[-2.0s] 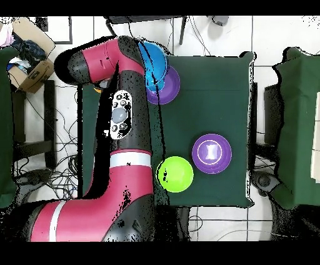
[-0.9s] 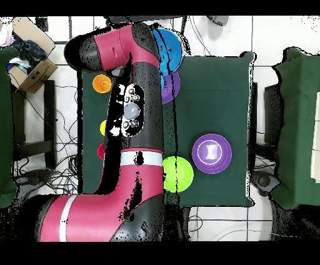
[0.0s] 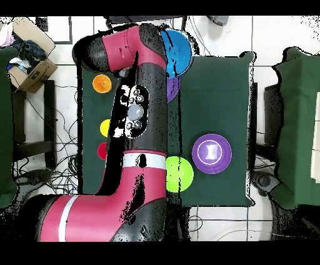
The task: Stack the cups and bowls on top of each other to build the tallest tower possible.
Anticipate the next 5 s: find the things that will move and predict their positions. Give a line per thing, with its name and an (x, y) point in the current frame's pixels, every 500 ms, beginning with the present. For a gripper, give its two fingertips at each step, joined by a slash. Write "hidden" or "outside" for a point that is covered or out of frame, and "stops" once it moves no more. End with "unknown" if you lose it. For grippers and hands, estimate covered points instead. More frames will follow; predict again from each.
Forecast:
blue bowl: (169, 54) (170, 62) (171, 73) (169, 75) (166, 73) (163, 71) (162, 73) (162, 77) (162, 81) (161, 82) (158, 80)
gripper: (151, 55)/(151, 55) (153, 64)/(153, 64) (154, 74)/(154, 74) (154, 79)/(154, 79) (149, 75)/(149, 75) (145, 73)/(145, 73) (144, 74)/(144, 74) (145, 81)/(145, 81) (146, 84)/(146, 84) (144, 84)/(144, 84) (141, 83)/(141, 83)

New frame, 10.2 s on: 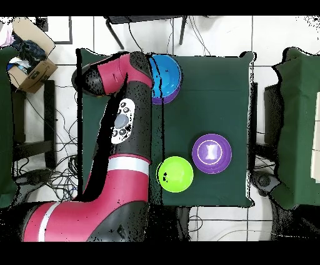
blue bowl: (159, 76) (160, 78) (160, 83) (158, 86) (157, 88) stops
gripper: (143, 78)/(143, 78) (144, 81)/(144, 81) (145, 87)/(145, 87) (144, 90)/(144, 90) (143, 92)/(143, 92) stops

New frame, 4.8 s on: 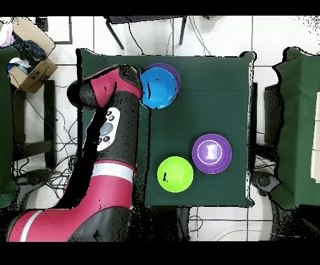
blue bowl: (155, 88) (154, 86) (154, 86) (153, 85) (153, 85) (152, 81) (149, 77) (149, 77) (148, 76) (148, 74) (147, 72)
gripper: (142, 92)/(142, 92) (141, 91)/(141, 91) (140, 90)/(140, 90) (140, 89)/(140, 89) (140, 89)/(140, 89) (139, 86)/(139, 86) (135, 81)/(135, 81) (134, 79)/(134, 79) (135, 81)/(135, 81) (134, 79)/(134, 79) (133, 75)/(133, 75)

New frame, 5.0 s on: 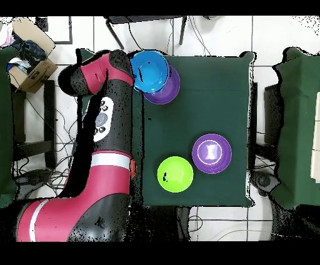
blue bowl: (147, 71) (150, 72) (151, 73) (154, 75) (155, 75) (156, 76) (157, 80) (159, 85) stops
gripper: (134, 75)/(134, 75) (135, 76)/(135, 76) (137, 77)/(137, 77) (139, 79)/(139, 79) (140, 79)/(140, 79) (140, 79)/(140, 79) (143, 86)/(143, 86) (145, 91)/(145, 91) stops

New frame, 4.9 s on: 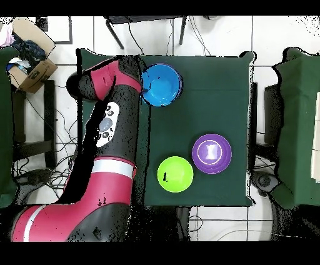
blue bowl: (160, 85) (158, 85) (157, 86) (156, 86) (155, 86) (153, 86) (151, 84) (151, 81) (155, 80) stops
gripper: (145, 90)/(145, 90) (144, 91)/(144, 91) (143, 91)/(143, 91) (142, 91)/(142, 91) (141, 91)/(141, 91) (139, 92)/(139, 92) (136, 89)/(136, 89) (135, 84)/(135, 84) (139, 83)/(139, 83) (141, 83)/(141, 83) (136, 83)/(145, 81)

